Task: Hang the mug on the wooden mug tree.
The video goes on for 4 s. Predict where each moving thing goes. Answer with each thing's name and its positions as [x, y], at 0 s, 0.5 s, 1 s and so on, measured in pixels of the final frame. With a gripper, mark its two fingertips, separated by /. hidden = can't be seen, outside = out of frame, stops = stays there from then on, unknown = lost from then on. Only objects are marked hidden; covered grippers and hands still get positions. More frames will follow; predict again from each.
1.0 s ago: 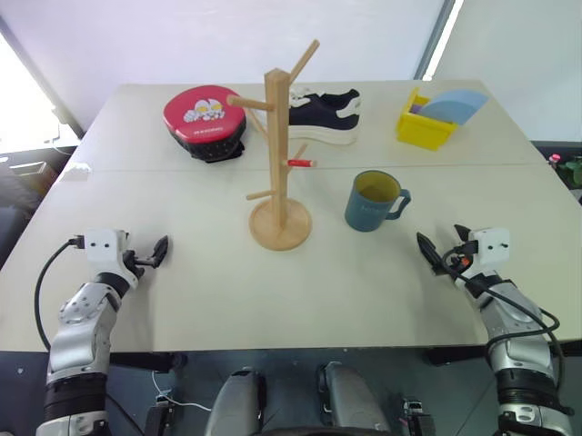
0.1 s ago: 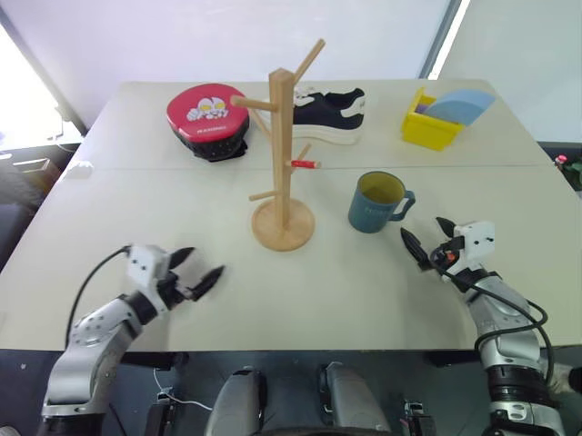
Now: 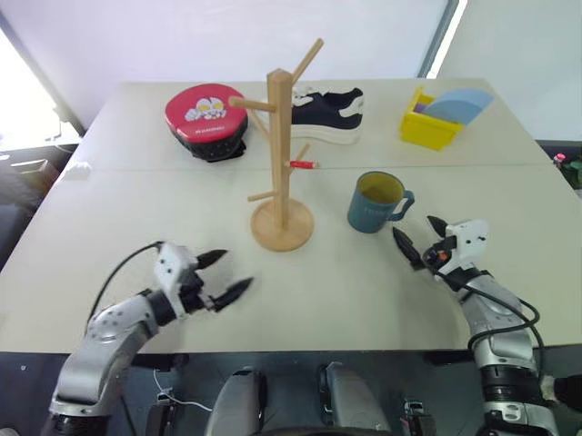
teal mug with yellow interior: [376, 201] [376, 201] [376, 201] [355, 223] [328, 240] [310, 216] [292, 197] [277, 196] [302, 195]
left gripper: [228, 251]/[254, 277] [290, 244]/[311, 286] [290, 247]/[310, 289] [281, 247]/[303, 285] [263, 242]/[286, 278] [241, 229]/[264, 262] [223, 215]/[247, 245] [217, 206]/[243, 238] [202, 203]/[231, 227]
right gripper: [393, 226]/[427, 215] [393, 214]/[429, 205] [390, 212]/[426, 202] [374, 216]/[390, 210] [348, 217]/[352, 212] [330, 190]/[335, 185] [312, 168]/[316, 163] [295, 170]/[299, 164] [328, 183]/[344, 158]

